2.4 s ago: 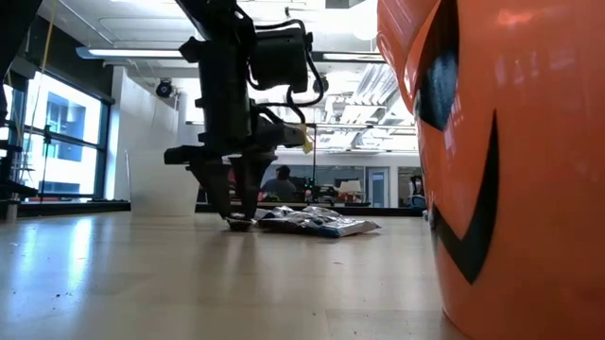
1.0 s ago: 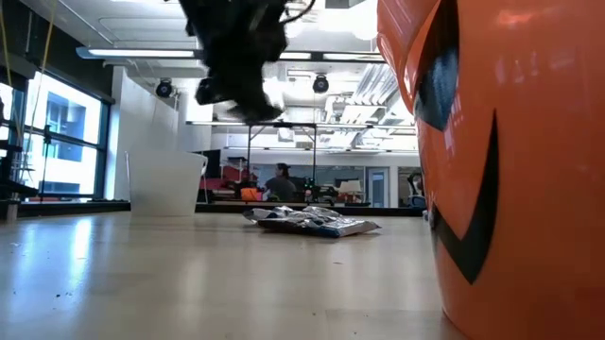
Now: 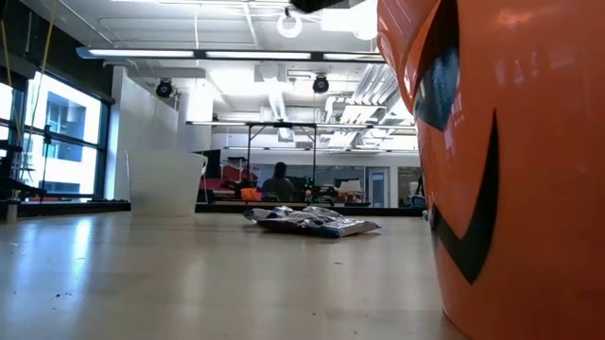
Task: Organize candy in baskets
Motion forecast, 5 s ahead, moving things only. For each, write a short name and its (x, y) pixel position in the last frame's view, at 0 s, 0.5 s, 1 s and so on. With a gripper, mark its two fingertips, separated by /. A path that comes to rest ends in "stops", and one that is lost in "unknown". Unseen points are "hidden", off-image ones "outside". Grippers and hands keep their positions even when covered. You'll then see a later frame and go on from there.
brown wrapped candy bar: (286, 226) (286, 226) (286, 226) (286, 226) (286, 226) (288, 224) (282, 221) (279, 199) (295, 104) (308, 7) hidden
robot's left gripper: outside outside outside (296, 118)/(281, 111) (299, 188)/(287, 189) (295, 226)/(285, 228) (291, 231)/(285, 232) (273, 215)/(273, 215) (293, 102)/(293, 101) outside outside

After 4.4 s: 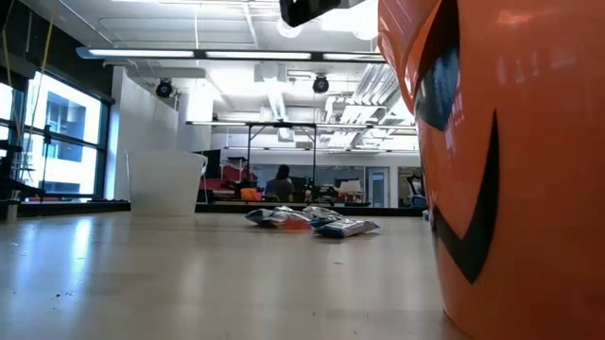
red candy in clear wrapper: (296, 222) (296, 222) (296, 222) (296, 222) (296, 222) (296, 222) (296, 222) (297, 221) (298, 217) (300, 206) (293, 182)
robot's left gripper: outside outside outside (357, 36)/outside (313, 134)/(312, 132) (293, 174)/(300, 174) (304, 214)/(317, 213) (303, 227)/(317, 227) (307, 228)/(319, 229) (312, 228)/(313, 228) (308, 187)/(308, 187)

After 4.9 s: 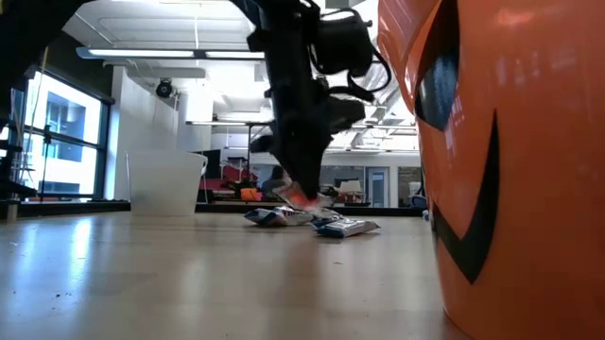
red candy in clear wrapper: (302, 197) (261, 120) (208, 81) (185, 116) (175, 134) hidden hidden hidden hidden hidden hidden
robot's left gripper: (310, 197)/(310, 197) (282, 125)/(282, 125) (212, 77)/(212, 77) (193, 120)/(193, 120) (183, 136)/(183, 136) (178, 137)/(183, 138) (219, 134)/(224, 133) (263, 141)/(267, 139) (289, 137)/(295, 134) (286, 136)/(292, 133) (224, 113)/(224, 109)

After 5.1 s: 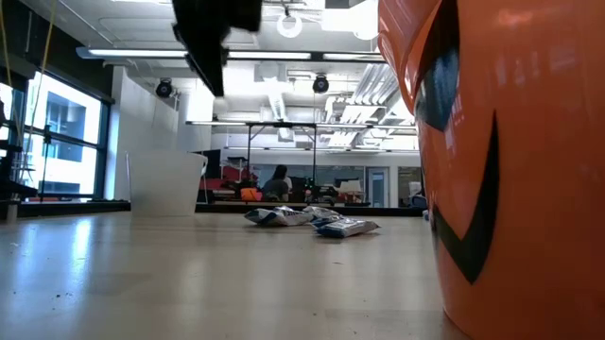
robot's left gripper: (219, 96)/(218, 91) (191, 53)/(191, 44) (175, 38)/(176, 26) (176, 40)/(179, 28) (177, 40)/(180, 29) (177, 40)/(180, 29) (182, 46)/(185, 36) (157, 65)/(158, 61) (139, 70)/(137, 68) (136, 63)/(135, 63) (141, 63)/(140, 63)
robot's right gripper: (501, 79)/(488, 102) (499, 80)/(486, 102) (467, 100)/(463, 120) (458, 111)/(458, 130) (456, 112)/(457, 130) (455, 112)/(456, 129) (465, 58)/(462, 75) (422, 89)/(423, 97) (397, 127)/(396, 129) (364, 158)/(357, 154) (367, 197)/(359, 192)

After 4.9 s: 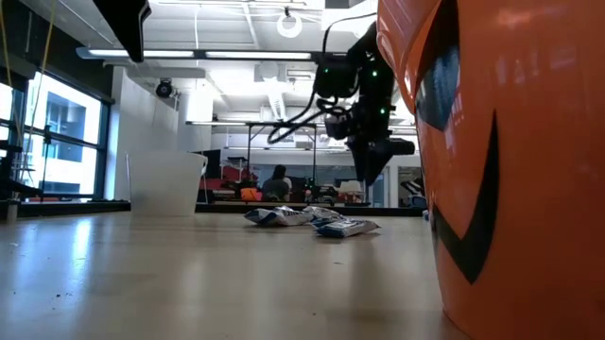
robot's right gripper: (367, 195)/(360, 190) (344, 188)/(335, 179) (326, 207)/(319, 198) (322, 219)/(318, 213) (316, 218)/(313, 214) (318, 218)/(316, 216) (315, 217)/(315, 217) (317, 218)/(315, 216) (319, 212)/(315, 208) (324, 227)/(320, 221) (322, 224)/(322, 224)

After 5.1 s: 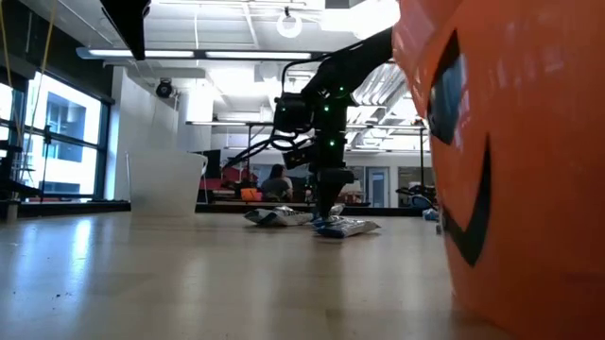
silver and blue wrapped candy: (328, 213) (347, 158) (365, 104) hidden hidden hidden hidden hidden hidden hidden hidden
robot's left gripper: (141, 60)/(141, 59) (136, 60)/(136, 57) (133, 56)/(131, 53) (134, 56)/(132, 53) (135, 56)/(134, 54) (135, 56)/(134, 54) (135, 56)/(134, 54) (135, 56)/(133, 54) (131, 58)/(129, 56) (128, 52)/(126, 50) (129, 50)/(128, 48)
robot's right gripper: (323, 224)/(323, 223) (323, 201)/(323, 201) (352, 123)/(352, 123) (463, 71)/(463, 71) outside outside (530, 20)/(523, 35) (341, 94)/(344, 98) (285, 162)/(299, 171) (287, 193)/(302, 200) (271, 224)/(286, 232)

